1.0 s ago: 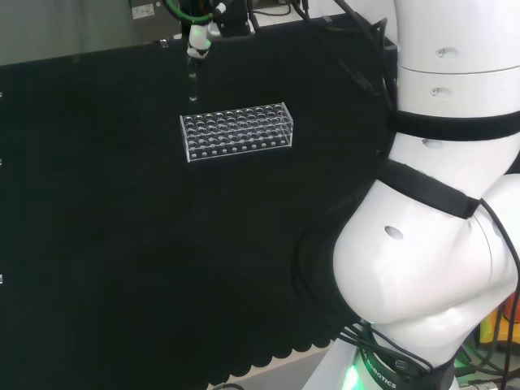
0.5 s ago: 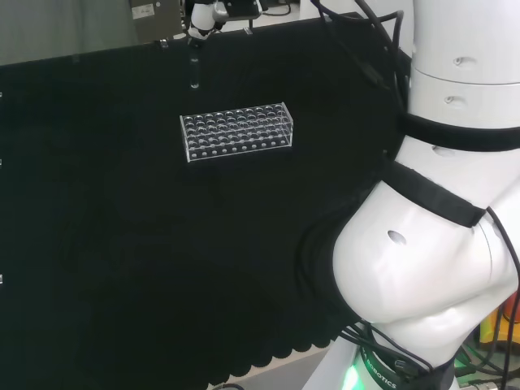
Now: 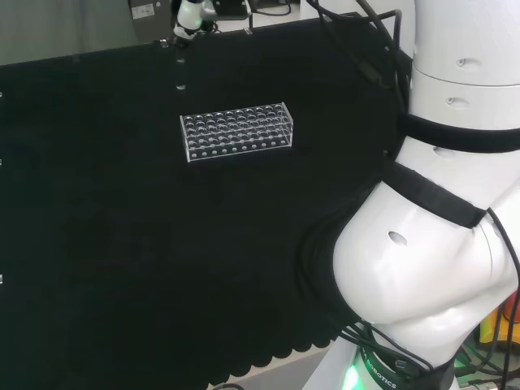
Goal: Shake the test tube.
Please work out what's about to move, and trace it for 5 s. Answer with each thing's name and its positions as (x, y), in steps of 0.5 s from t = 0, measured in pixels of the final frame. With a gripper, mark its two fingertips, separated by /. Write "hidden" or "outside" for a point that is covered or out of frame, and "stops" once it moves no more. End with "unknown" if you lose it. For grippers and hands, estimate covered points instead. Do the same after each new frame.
clear glass test tube: (180, 65) (141, 64) (197, 66) (250, 63) (258, 61) (222, 65) (203, 64) (224, 63) (270, 56) (256, 58) (199, 59)
robot gripper: (181, 49)/(180, 41) (142, 47)/(141, 40) (197, 49)/(195, 42) (247, 47)/(246, 40) (256, 45)/(255, 38) (221, 48)/(219, 41) (203, 48)/(201, 40) (223, 46)/(222, 39) (268, 40)/(266, 33) (254, 42)/(253, 34) (200, 42)/(198, 35)

